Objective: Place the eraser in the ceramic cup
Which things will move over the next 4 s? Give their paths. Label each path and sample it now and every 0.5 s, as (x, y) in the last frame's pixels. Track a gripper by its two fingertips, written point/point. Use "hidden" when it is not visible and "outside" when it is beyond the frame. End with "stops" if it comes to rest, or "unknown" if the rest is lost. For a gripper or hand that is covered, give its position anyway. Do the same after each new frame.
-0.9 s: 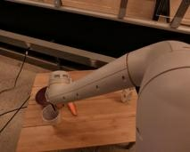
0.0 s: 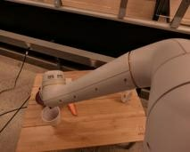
black eraser: (51, 103) (50, 106) (50, 108) (50, 108) (49, 109) (49, 109) (50, 112) (51, 116) (52, 117)
robot's right gripper: (50, 95)/(51, 95) (47, 98)/(49, 97) (48, 99)/(49, 99) (48, 99)/(49, 99) (41, 103)/(51, 99) (35, 107)/(57, 96) (36, 106)/(58, 95) stops

